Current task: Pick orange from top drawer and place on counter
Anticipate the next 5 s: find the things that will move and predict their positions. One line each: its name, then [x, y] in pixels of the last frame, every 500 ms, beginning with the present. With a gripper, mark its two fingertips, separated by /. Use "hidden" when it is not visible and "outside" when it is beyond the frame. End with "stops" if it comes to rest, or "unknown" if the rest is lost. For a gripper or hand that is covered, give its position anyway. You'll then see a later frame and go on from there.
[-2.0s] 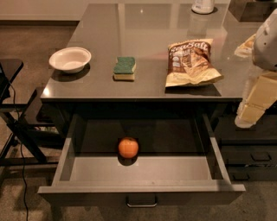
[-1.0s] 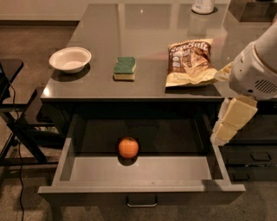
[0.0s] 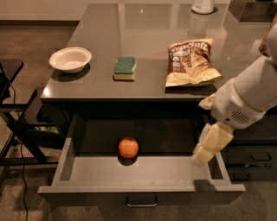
robot gripper: [197, 162]/[200, 104] [186, 165]/[191, 110] [179, 168]/[186, 116] [158, 171]/[171, 125] [151, 170]/[166, 125] [146, 168]/[162, 125] [132, 161]/[151, 122] [132, 163]/[151, 125] [128, 163]/[148, 126] [121, 163]/[143, 127] [118, 162]/[139, 129]

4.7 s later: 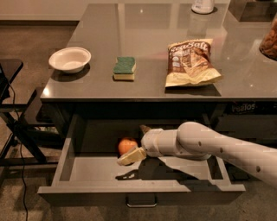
orange: [128, 148] [128, 148] [128, 148] [128, 146] [128, 147] [127, 143] [126, 139] [125, 132] [124, 116] [123, 109] [125, 89]
robot gripper: [119, 162]/[142, 127] [117, 161]/[138, 130] [115, 160]/[134, 133] [117, 154]/[130, 136] [118, 154]/[129, 137] [116, 151]/[128, 133] [115, 148]/[128, 128] [114, 142]/[128, 121] [111, 128]/[127, 104] [110, 121]/[127, 97] [111, 102]/[129, 78]

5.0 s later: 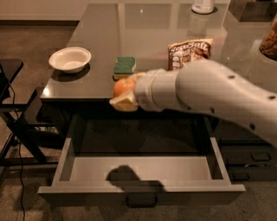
orange: [125, 89] [126, 66] [126, 55] [128, 49] [132, 41] [136, 38] [139, 36] [141, 34] [141, 32] [140, 31] [140, 35]
robot gripper: [111, 102]/[129, 78] [114, 79]/[130, 55] [114, 68]/[130, 45] [115, 62]/[131, 40] [120, 52]/[135, 32] [124, 48]/[137, 31] [129, 44]/[140, 29] [130, 42]/[141, 28] [130, 38]/[140, 25] [129, 36]/[139, 25] [130, 41]/[140, 30]

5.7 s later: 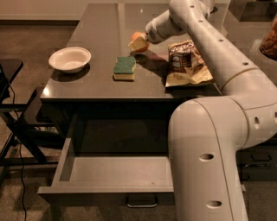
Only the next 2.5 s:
robot gripper: [130, 47]/[140, 37] [131, 49]/[140, 38] [132, 50]/[141, 39] [132, 50]/[141, 39] [129, 53]/[142, 37] [127, 55]/[143, 35]

